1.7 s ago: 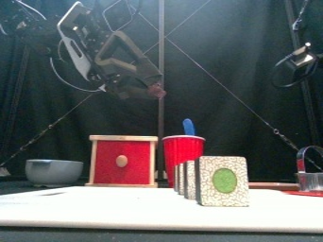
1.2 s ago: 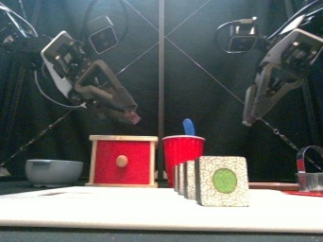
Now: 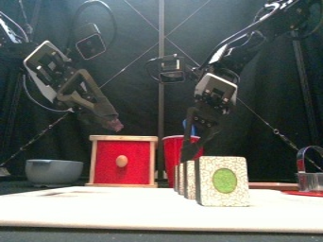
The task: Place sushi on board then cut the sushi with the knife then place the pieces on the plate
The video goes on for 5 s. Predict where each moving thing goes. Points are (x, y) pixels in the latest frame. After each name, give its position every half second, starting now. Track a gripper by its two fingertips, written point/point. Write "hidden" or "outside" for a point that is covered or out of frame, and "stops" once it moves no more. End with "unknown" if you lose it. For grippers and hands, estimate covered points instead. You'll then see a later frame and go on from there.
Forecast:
sushi piece with red centre: (188, 178) (202, 166) (216, 154) (227, 144) hidden hidden hidden hidden hidden hidden hidden
sushi piece with green centre: (195, 179) (195, 179) (195, 179) (195, 179) (195, 179) (195, 179) (195, 179) (195, 179) (195, 179) (197, 171) (223, 139)
left gripper: (122, 127)/(117, 131) (121, 128)/(116, 131) (120, 129)/(115, 132) (120, 129)/(115, 132) (120, 129)/(115, 132) (120, 129)/(115, 132) (120, 130)/(115, 133) (119, 130)/(114, 133) (118, 131)/(113, 134) (117, 132)/(112, 135) (115, 136)/(110, 139)
right gripper: (187, 170)/(184, 168) (201, 162)/(199, 160) (215, 155)/(214, 152) (228, 153)/(227, 150) (235, 170)/(231, 167) (235, 171)/(224, 168) (211, 154)/(204, 152) (197, 153)/(193, 151) (198, 173)/(194, 170) (205, 173)/(202, 171) (226, 141)/(224, 139)

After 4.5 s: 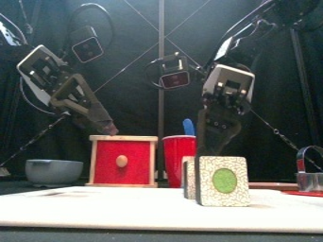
sushi piece with green centre: (197, 171) (223, 139) (243, 160) (250, 168) (256, 176) stops
sushi piece with red centre: (205, 180) (205, 180) (205, 180) (205, 180) (205, 180) (205, 179) (205, 179) (205, 178) (225, 156) (253, 148) (266, 164)
left gripper: (117, 132)/(112, 135) (115, 136)/(110, 139) stops
right gripper: (205, 173)/(202, 171) (226, 141)/(224, 139) (246, 160)/(243, 158) (238, 150)/(234, 146) (231, 140)/(225, 134) (225, 149)/(219, 144) (218, 163)/(213, 158) (212, 177)/(208, 173) (228, 158)/(226, 155) (253, 149)/(252, 147) (266, 166)/(265, 164)

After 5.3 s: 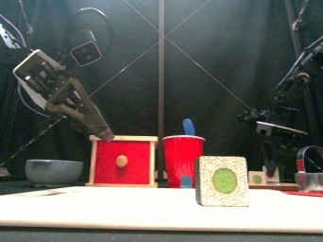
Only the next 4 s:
sushi piece with red centre: (271, 174) (274, 180) stops
sushi piece with green centre: (223, 181) (223, 181) (223, 181) (223, 181) (222, 181) (226, 160) (241, 137) (259, 164) (263, 176)
left gripper: (113, 137)/(108, 140) (113, 137)/(108, 140) (113, 137)/(108, 140) (112, 138)/(107, 141) (112, 139)/(106, 142) (111, 139)/(106, 142) (110, 138)/(105, 141) (110, 133)/(104, 136) (110, 127)/(103, 131)
right gripper: (271, 175)/(269, 173) (260, 155)/(249, 151) (232, 128)/(225, 126) (226, 142)/(215, 143) (226, 173)/(214, 172) (229, 173)/(224, 168) (241, 143)/(240, 139) (259, 167)/(257, 165) (265, 178)/(260, 177)

